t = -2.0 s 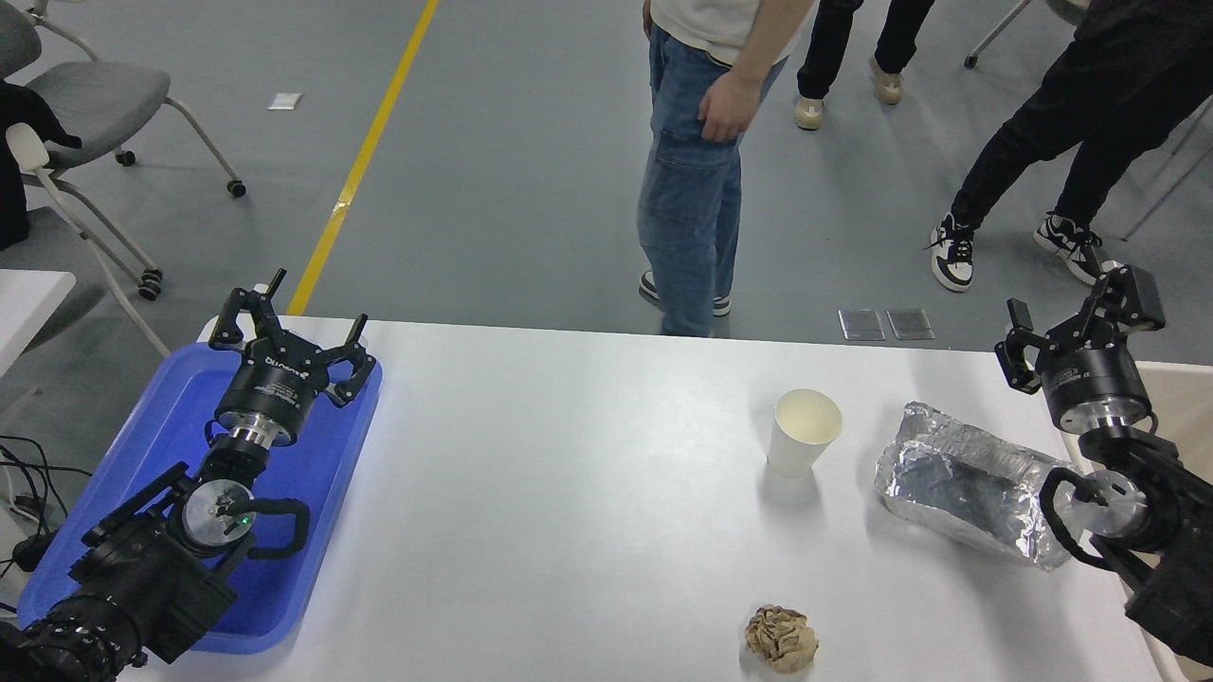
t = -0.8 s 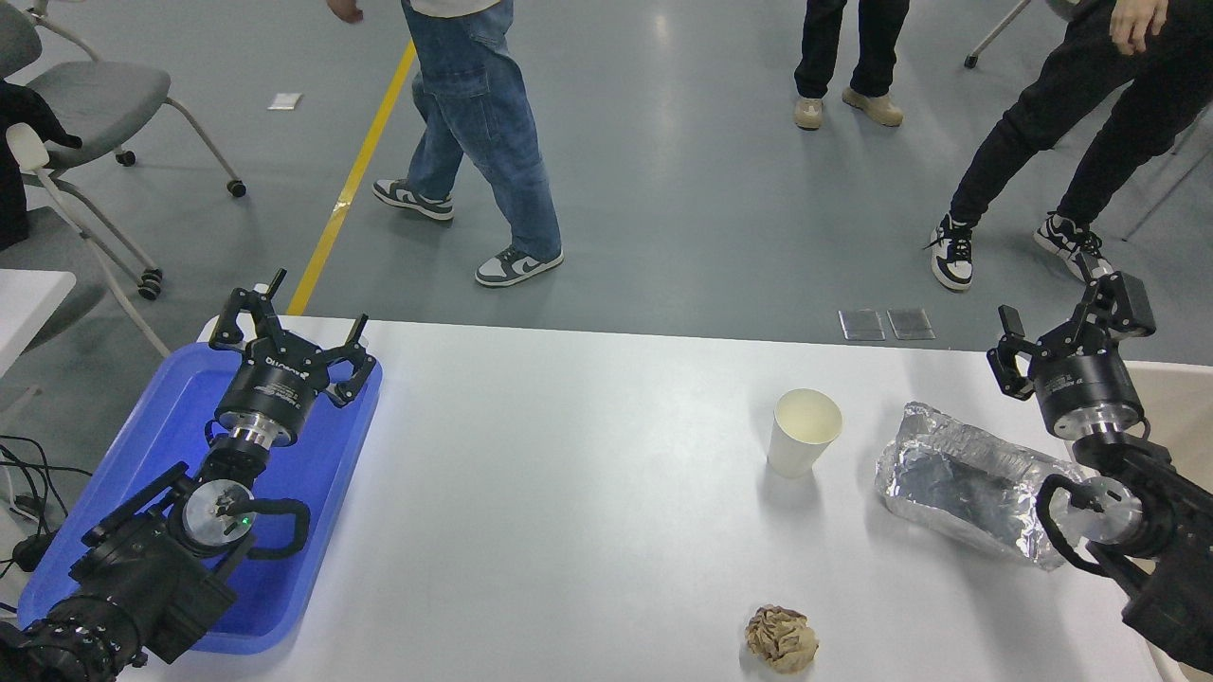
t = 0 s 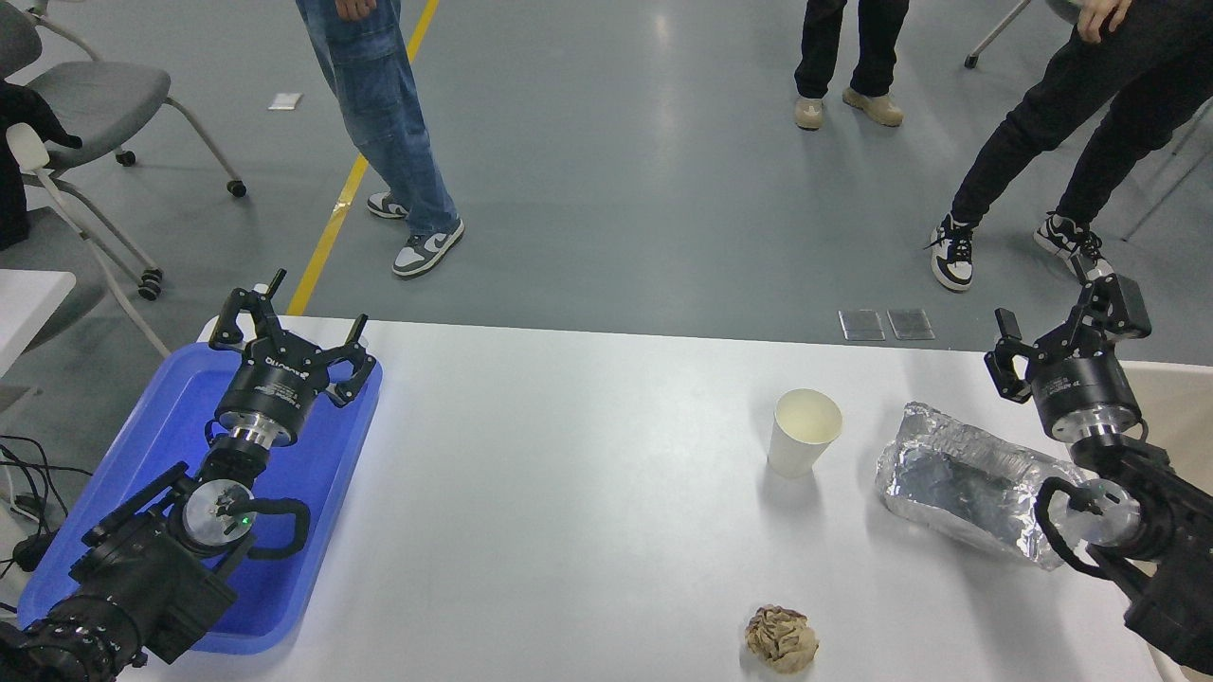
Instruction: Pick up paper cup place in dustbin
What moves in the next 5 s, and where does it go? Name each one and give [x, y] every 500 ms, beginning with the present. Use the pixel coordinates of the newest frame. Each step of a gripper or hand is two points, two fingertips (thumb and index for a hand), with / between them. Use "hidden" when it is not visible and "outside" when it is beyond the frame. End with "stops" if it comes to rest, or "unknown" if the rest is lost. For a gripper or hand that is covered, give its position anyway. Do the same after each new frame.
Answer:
left hand of person in jeans: [372, 8]/[362, 19] [311, 47]/[300, 62] [274, 78]/[262, 96] [122, 96]/[113, 112] outside outside outside outside outside outside outside
right hand of person in jeans: outside outside outside [262, 55]/[277, 70] [217, 55]/[232, 70] [149, 66]/[169, 81] [116, 74]/[139, 89] stops
hand of person in black: [1080, 25]/[1092, 42] [1065, 28]/[1075, 45] [1073, 28]/[1084, 45] [1044, 24]/[1053, 41] [998, 24]/[1006, 40] [995, 30]/[1003, 47] [1029, 37]/[1037, 54] [1073, 44]/[1082, 63] [1051, 38]/[1058, 57] [1038, 48]/[1047, 67] [1164, 98]/[1176, 119]
robot's right gripper: [1069, 261]/[1001, 311] [1003, 240]/[978, 306] [927, 251]/[975, 304] [890, 255]/[972, 272] [860, 293]/[950, 305] [846, 312]/[937, 321] [826, 362]/[909, 366] [820, 407]/[896, 412] [820, 421]/[888, 430] [821, 433]/[868, 439] [834, 440]/[834, 440]

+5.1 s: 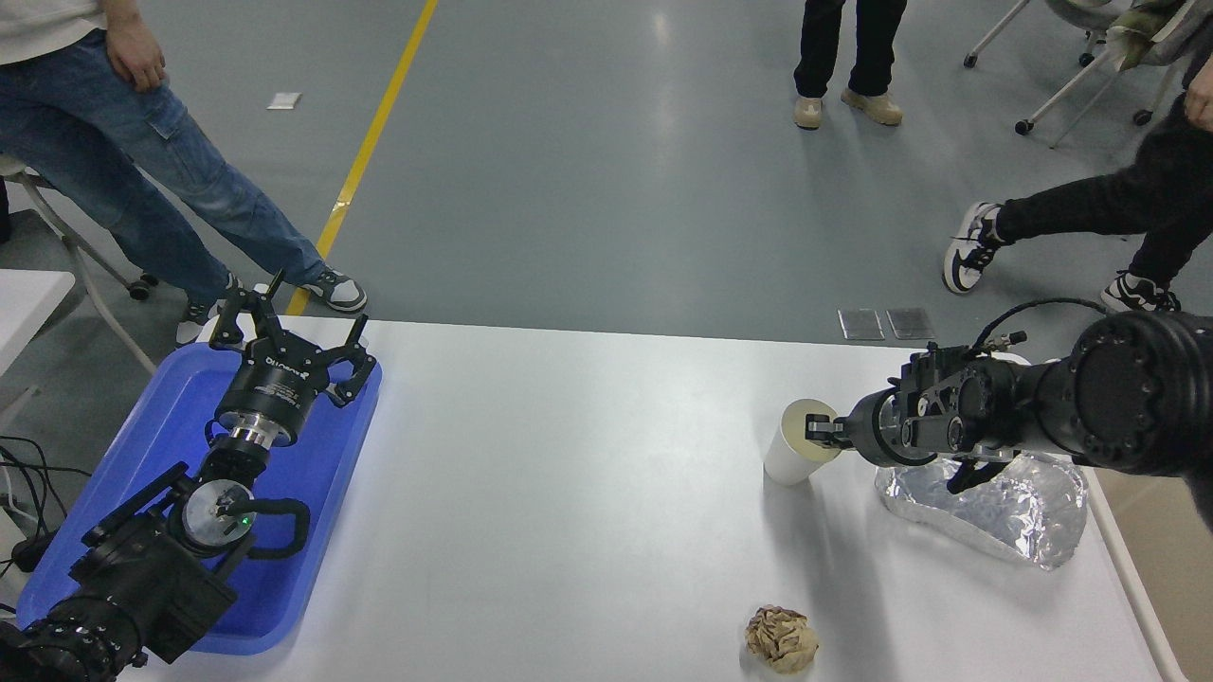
white paper cup: [802, 439] [798, 421] [855, 325] [911, 247] [945, 192] [990, 194] [1094, 208] [1207, 297] hidden [1207, 487] [1203, 502]
left hand of person in jeans: outside outside [29, 129]/[22, 143] [89, 116]/[81, 131] [134, 117]/[128, 134] [318, 129]/[312, 146] [442, 147]/[434, 165] [442, 95]/[434, 112] [451, 85]/[445, 100] [443, 85]/[436, 100] [445, 90]/[437, 106]
right hand of person in jeans: [118, 74]/[142, 91] [127, 70]/[150, 85] [190, 54]/[210, 71] [263, 47]/[275, 62] [326, 27]/[337, 42] outside [512, 13]/[521, 28] [675, 11]/[688, 17] outside outside outside
robot's right gripper: [831, 441]/[831, 441] [830, 415]/[830, 415] [892, 324]/[892, 324] [964, 230]/[964, 230] [992, 192]/[992, 192] [1004, 191]/[1004, 191] [1146, 219]/[1146, 219] outside outside outside outside

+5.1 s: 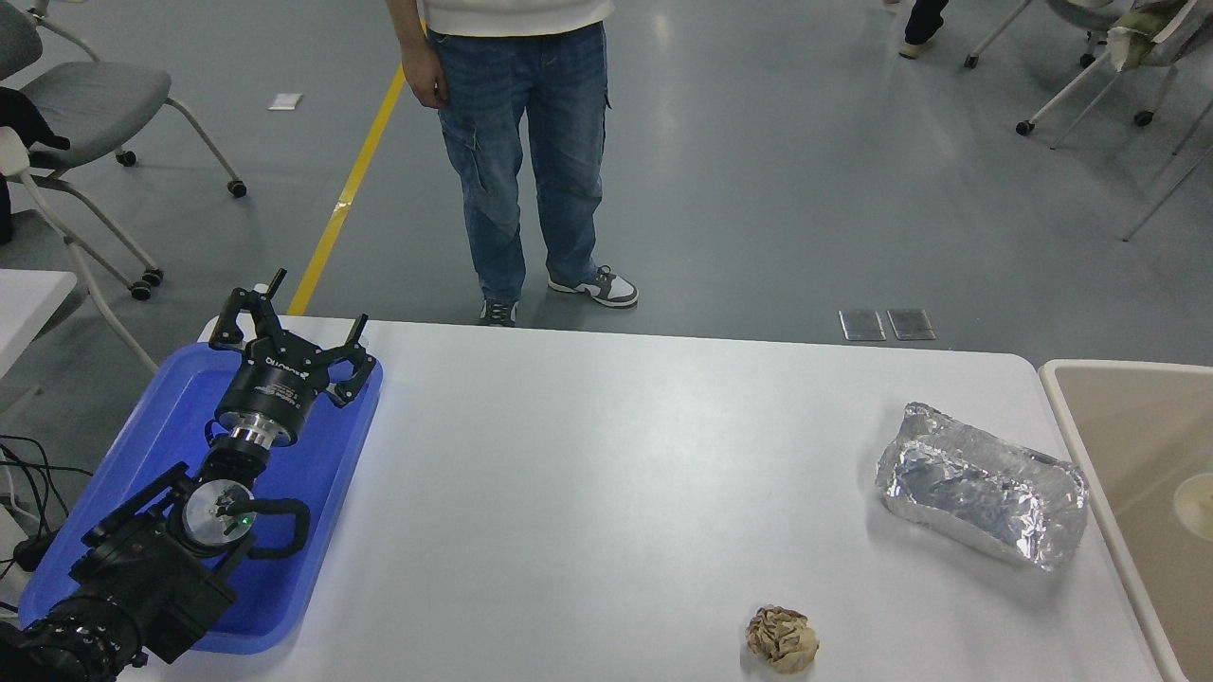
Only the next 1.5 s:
left hand of person in jeans: [445, 91]/[438, 108] [448, 94]/[441, 111] [469, 49]/[464, 65] [490, 2]/[484, 13]
right hand of person in jeans: outside [640, 28]/[645, 39] [616, 53]/[614, 70] outside
robot's right gripper: outside outside [1171, 259]/outside [1058, 199]/[1148, 222]

